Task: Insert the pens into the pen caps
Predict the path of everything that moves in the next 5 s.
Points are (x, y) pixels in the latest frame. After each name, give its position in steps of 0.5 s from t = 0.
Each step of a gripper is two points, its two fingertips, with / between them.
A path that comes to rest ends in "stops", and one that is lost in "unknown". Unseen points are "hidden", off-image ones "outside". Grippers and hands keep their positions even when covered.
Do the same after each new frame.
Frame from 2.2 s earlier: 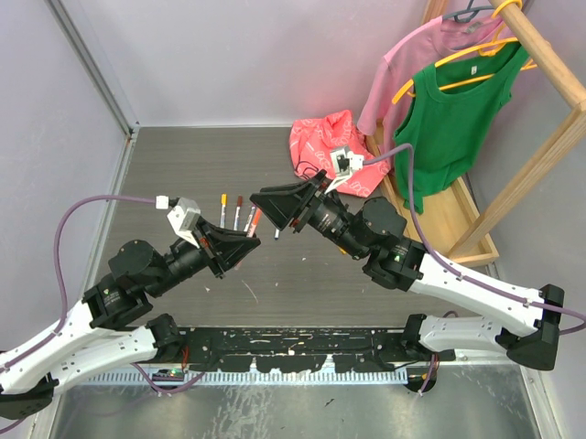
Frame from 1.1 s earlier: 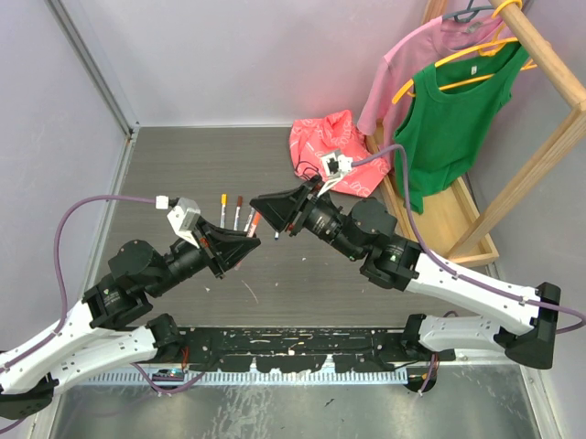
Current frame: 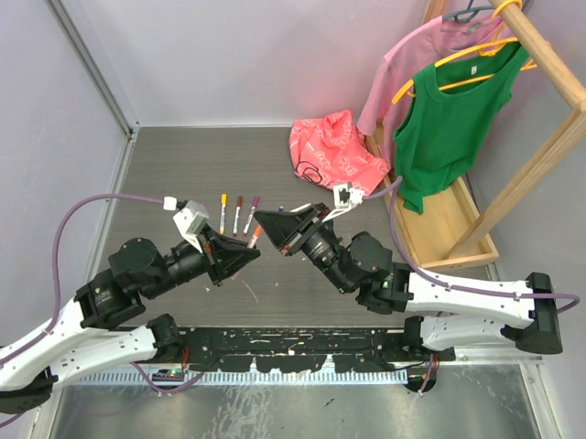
orange pen: (247, 249) (243, 262) (248, 253) (254, 247) (260, 242) (265, 228) (267, 210) (266, 218) stops
robot's left gripper: (258, 244)/(259, 246) (252, 258)/(253, 260) (258, 251)/(260, 252) (259, 234)/(260, 235) (260, 239)/(261, 240) (260, 227)/(262, 228) (267, 213)/(269, 213) (264, 222)/(266, 222) (264, 215)/(265, 215) (261, 219)/(264, 220) (259, 219)/(265, 219)
robot's right gripper: (251, 219)/(253, 219) (248, 235)/(251, 235) (251, 221)/(254, 220) (251, 222)/(263, 214) (292, 255)/(310, 251) (298, 294)/(325, 288) (298, 301)/(326, 293) (306, 292)/(333, 286) (308, 295)/(337, 289) stops

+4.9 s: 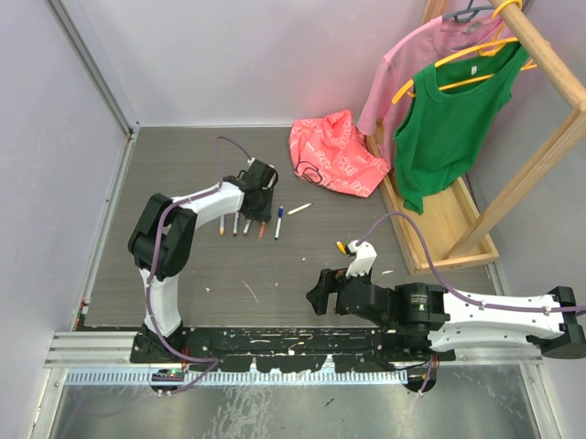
white pen: (299, 209) (299, 209) hidden hidden hidden (300, 211) (303, 216) (306, 221) (302, 227) (290, 236) (273, 235)
robot's left gripper: (259, 218)/(266, 219) (253, 189)/(261, 190) (219, 217)/(229, 219) (203, 244)/(213, 246) (203, 245)/(215, 248) (204, 245)/(215, 248) (203, 245)/(214, 247) (203, 245)/(215, 247) (204, 246)/(216, 249) (225, 243)/(234, 243) (244, 232)/(251, 230)
robot's right gripper: (308, 295)/(338, 289) (311, 282)/(342, 277) (299, 247)/(326, 245) (275, 225)/(295, 223) (290, 208)/(311, 212) (292, 204)/(310, 209) (293, 209)/(306, 212) (301, 213)/(304, 214) (305, 221)/(308, 221) (290, 234)/(292, 233) (269, 235)/(271, 235)

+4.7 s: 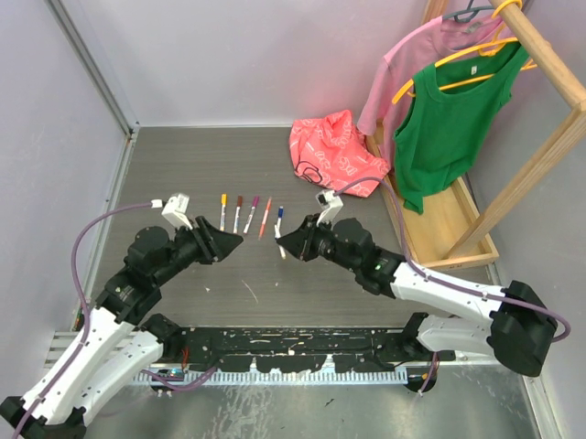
white pen: (279, 241) (269, 231) (262, 225) (260, 225) (259, 224) (260, 227) (262, 231) (263, 232) (262, 232) (260, 232) (257, 232)
robot's left gripper: (232, 237)/(241, 236) (248, 234)/(254, 233) (252, 233)/(259, 233) (255, 233)/(261, 232) (261, 231)/(262, 231) (261, 232)/(261, 232) (263, 238)/(264, 239) (262, 241)/(265, 242) (262, 238)/(266, 240) (264, 234)/(267, 235) (265, 234)/(266, 234)
robot's right gripper: (279, 239)/(281, 239) (268, 226)/(270, 227) (262, 222)/(263, 222) (258, 223)/(259, 223) (258, 222)/(260, 222) (258, 223)/(263, 223) stops

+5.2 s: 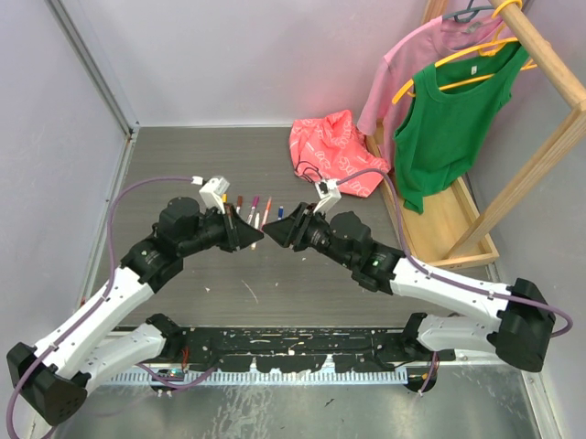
white pen: (255, 231) (232, 244) (221, 252) (220, 253) (220, 253) (220, 253) (221, 253) (228, 252) (241, 252) (259, 254) (277, 255)
yellow pen cap: hidden (341, 247) (341, 247) (341, 247) (342, 249) (341, 249) (339, 245) (331, 224) (321, 216) (311, 218) (301, 221)
robot's left gripper: (259, 234)/(260, 234) (232, 247)/(233, 248) (223, 255)/(225, 256) (223, 255)/(224, 256) (223, 255)/(224, 256) (223, 255)/(224, 256) (223, 255)/(224, 256) (226, 254)/(227, 255) (245, 245)/(246, 246) (282, 260)/(283, 261) (285, 256)/(286, 257)
robot's right gripper: (264, 226)/(271, 226) (317, 226)/(329, 227) (332, 247)/(345, 244) (337, 250)/(347, 246) (338, 251)/(344, 248) (338, 250)/(345, 247) (338, 247)/(342, 245) (334, 225)/(338, 224) (314, 205)/(317, 205) (300, 214)/(302, 213) (301, 216)/(302, 215)

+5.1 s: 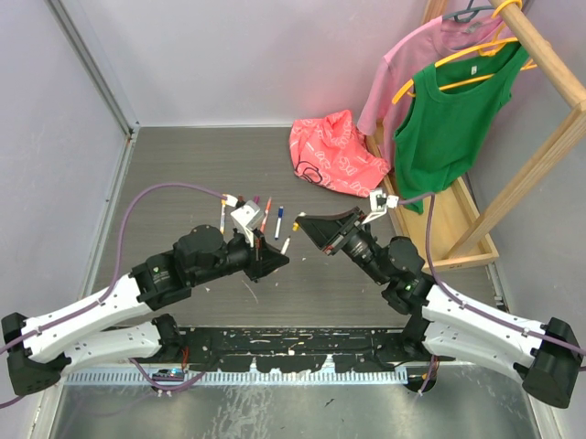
yellow pen cap: (298, 222) (295, 224) (293, 226) (291, 229) (290, 230) (290, 228) (291, 226) (290, 229) (290, 234) (288, 238) (287, 233)
robot's right gripper: (298, 217)/(300, 216) (294, 219)/(296, 218) (292, 222)/(294, 221) (291, 224)/(293, 223) (290, 226)/(292, 225) (290, 219)/(293, 218) (291, 220)/(293, 219) (290, 222)/(293, 221) (289, 230)/(292, 229) (288, 234)/(290, 233) (284, 240)/(287, 239)

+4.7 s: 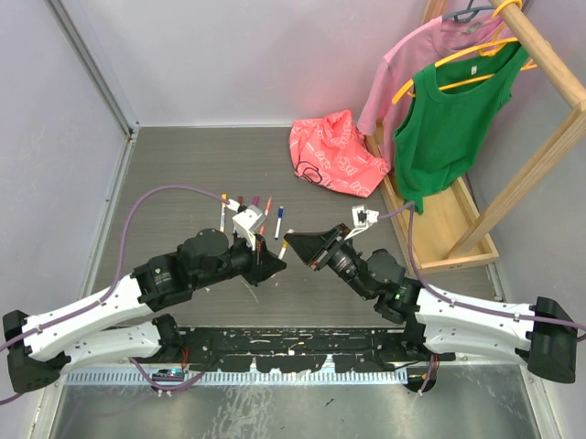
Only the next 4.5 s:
white pen: (279, 260) (280, 245) (279, 236) (276, 236) (276, 239) (276, 239) (273, 243) (263, 255) (260, 254) (257, 252)
yellow pen cap: (287, 240) (287, 228) (284, 219) (281, 218) (282, 221) (283, 221) (281, 227) (272, 239) (268, 237) (266, 234)
robot's left gripper: (282, 259)/(283, 260) (281, 257)/(282, 258) (281, 241)/(282, 242) (279, 242)/(280, 244) (279, 246)/(280, 247) (280, 244)/(281, 245) (275, 246)/(276, 247) (266, 254)/(267, 255) (251, 266)/(252, 267) (261, 252)/(262, 253)
robot's right gripper: (284, 237)/(287, 236) (283, 235)/(287, 233) (287, 236)/(298, 228) (280, 213)/(299, 204) (274, 216)/(279, 213) (275, 218)/(279, 215) (271, 224)/(275, 222) (263, 236)/(267, 235) (249, 249)/(253, 249) (255, 233)/(260, 232)

